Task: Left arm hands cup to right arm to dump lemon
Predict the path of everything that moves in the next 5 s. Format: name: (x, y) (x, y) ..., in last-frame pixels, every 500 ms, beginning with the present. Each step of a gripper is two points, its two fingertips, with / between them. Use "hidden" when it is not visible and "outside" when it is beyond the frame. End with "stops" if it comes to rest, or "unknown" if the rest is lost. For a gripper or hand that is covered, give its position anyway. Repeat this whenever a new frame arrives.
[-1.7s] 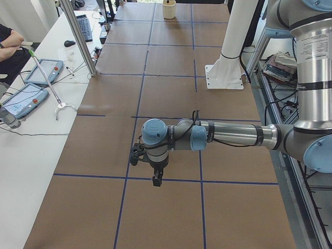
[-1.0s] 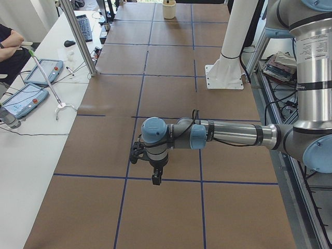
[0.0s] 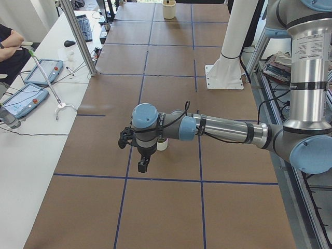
white mug: (160, 142) (160, 142) (160, 142) (160, 142) (160, 142) (160, 141) (158, 132) (154, 118) (148, 98) (146, 83) (146, 73)
robot's left gripper: (144, 168)/(151, 151) (148, 157)/(153, 142) (155, 153)/(158, 138) (158, 151)/(159, 137) (158, 147)/(159, 140) (159, 143)/(159, 143) (158, 135)/(158, 134) (150, 114)/(150, 114) (145, 96)/(145, 95) (147, 81)/(147, 81) (147, 73)/(147, 72)
robot's right gripper: (169, 6)/(168, 2) (169, 6)/(168, 2) (169, 6)/(168, 2) (169, 6)/(168, 2) (169, 6)/(168, 2) (169, 6)/(168, 2) (167, 6)/(166, 2) (161, 10)/(157, 7) (151, 22)/(145, 19) (148, 38)/(141, 34) (154, 50)/(146, 45)

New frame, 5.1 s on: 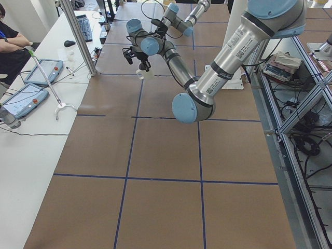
white mug: (146, 72) (149, 65) (153, 61) (156, 60) (158, 58) (158, 55) (159, 53) hidden hidden hidden (152, 26)
robot's left gripper: (148, 72)/(147, 71) (152, 64)/(152, 64) (156, 60)/(156, 60) (159, 59)/(159, 59) (161, 57)/(161, 57) (163, 55)/(162, 55) (165, 53)/(164, 53) (164, 53)/(159, 47) (159, 60)/(153, 50) (153, 85)/(150, 75) (147, 106)/(150, 96)
robot's right gripper: (156, 52)/(147, 48) (164, 58)/(155, 53) (165, 59)/(156, 54) (165, 59)/(156, 53) (165, 59)/(156, 54) (165, 59)/(156, 54) (165, 59)/(156, 54) (164, 59)/(157, 54) (164, 60)/(157, 55) (161, 58)/(155, 53) (153, 45)/(148, 39)

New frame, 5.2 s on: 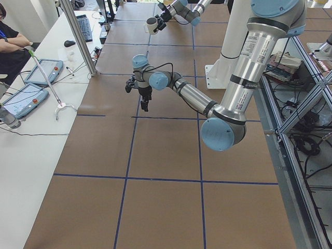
white mug: (152, 26) (158, 17) (164, 8) (169, 1) (168, 1) (168, 1) hidden hidden hidden hidden hidden
robot's left gripper: (146, 111)/(150, 100) (147, 112)/(149, 101) (148, 109)/(149, 98) (148, 107)/(149, 96) (148, 106)/(149, 95) (149, 106)/(150, 94) stops
robot's right gripper: (154, 35)/(150, 30) (162, 21)/(159, 18) (170, 9)/(168, 7) (172, 3)/(171, 4) (169, 1)/(169, 5) outside/(167, 4) outside/(167, 1) outside outside stops

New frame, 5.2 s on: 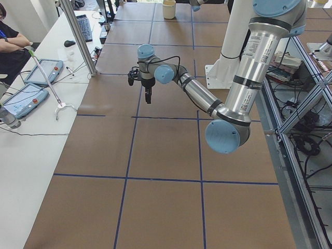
white mug: hidden hidden hidden hidden (168, 1) (162, 4) (152, 9) (143, 15) hidden hidden hidden
robot's left gripper: (149, 104)/(150, 92) (149, 104)/(150, 93) (149, 105)/(150, 93) (149, 105)/(150, 94) (149, 105)/(150, 94) (149, 104)/(150, 93) (150, 96)/(151, 85) (152, 88)/(154, 78) (150, 81)/(149, 71) (149, 71)/(147, 61) (152, 65)/(150, 55)
robot's right gripper: outside outside outside outside/(167, 2) (167, 4)/(164, 4) (165, 6)/(162, 4) (155, 8)/(152, 5) (145, 20)/(141, 16) (143, 39)/(139, 34) (151, 56)/(147, 49) (156, 62)/(152, 55)

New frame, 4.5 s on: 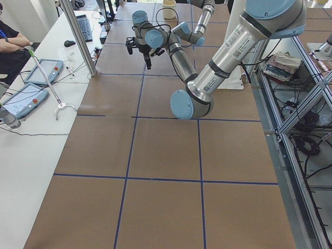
white mug: hidden hidden (154, 56) (154, 57) (155, 57) (155, 58) (153, 60) (151, 62) (145, 69) (137, 79) (131, 90)
robot's left gripper: (149, 70)/(146, 60) (153, 64)/(150, 55) (156, 62)/(154, 53) (158, 61)/(156, 54) (159, 62)/(157, 55) (160, 61)/(158, 57) (159, 60)/(159, 60) (157, 62)/(157, 62) (145, 68)/(145, 68) (133, 75)/(133, 75) (131, 92)/(131, 92)
robot's right gripper: (151, 57)/(148, 50) (156, 62)/(152, 55) (156, 63)/(153, 56) (158, 64)/(154, 57) (159, 65)/(155, 58) (159, 65)/(155, 58) (160, 65)/(156, 58) (160, 66)/(156, 58) (160, 65)/(156, 58) (160, 65)/(156, 57) (155, 65)/(151, 58)

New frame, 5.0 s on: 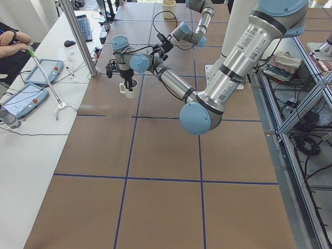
white mug: (130, 89) (140, 107) (149, 125) (154, 135) (154, 137) (154, 139) (154, 140) hidden hidden hidden hidden
robot's left gripper: (131, 91)/(131, 90) (139, 110)/(139, 110) (152, 133)/(152, 132) (154, 139)/(154, 138) (153, 142)/(153, 142) (154, 143)/(154, 142) (154, 144)/(155, 137) (147, 158)/(152, 143) (155, 177)/(159, 159) (160, 180)/(164, 161) (163, 181)/(166, 163)
robot's right gripper: (156, 66)/(151, 59) (147, 56)/(144, 49) (146, 43)/(144, 37) (145, 25)/(143, 21) (150, 19)/(147, 15) (152, 17)/(150, 13) (155, 16)/(153, 12) (160, 12)/(157, 8) (166, 5)/(164, 2) (169, 5)/(167, 1) (170, 5)/(169, 2)

